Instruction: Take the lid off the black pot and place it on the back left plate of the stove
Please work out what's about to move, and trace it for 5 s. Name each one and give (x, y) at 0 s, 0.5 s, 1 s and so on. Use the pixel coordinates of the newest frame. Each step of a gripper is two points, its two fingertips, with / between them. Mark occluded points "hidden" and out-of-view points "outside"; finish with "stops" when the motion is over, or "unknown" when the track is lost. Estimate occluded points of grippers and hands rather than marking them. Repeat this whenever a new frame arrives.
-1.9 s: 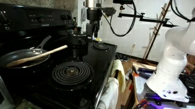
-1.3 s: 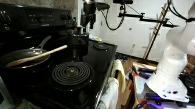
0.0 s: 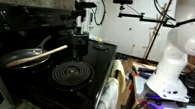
glass lid with black knob: (78, 32) (78, 32) (78, 32) (78, 32) (78, 32) (79, 32) (80, 32) (79, 32) (77, 30) (76, 26) (75, 22)
gripper: (82, 22)/(75, 24) (83, 25)/(76, 26) (85, 26)/(77, 27) (82, 27)/(75, 28) (82, 27)/(74, 29) (83, 27)/(77, 28) (83, 28)/(78, 29) (82, 28)/(77, 28) (80, 24)/(75, 24) (80, 22)/(75, 23) (76, 12)/(71, 11)

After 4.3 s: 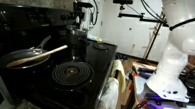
glass lid with black knob: (77, 29) (75, 22) (76, 23) (78, 24) (76, 28) (71, 36) (66, 43) (67, 49) (70, 59) (73, 69) (74, 75)
gripper: (80, 24)/(75, 24) (78, 16)/(73, 16) (76, 12)/(71, 11) (81, 14)/(76, 14) (81, 17)/(76, 17) (74, 19)/(69, 19) (69, 30)/(64, 32) (70, 33)/(65, 36) (72, 44)/(69, 48) (72, 53)/(69, 59) (75, 60)/(72, 67)

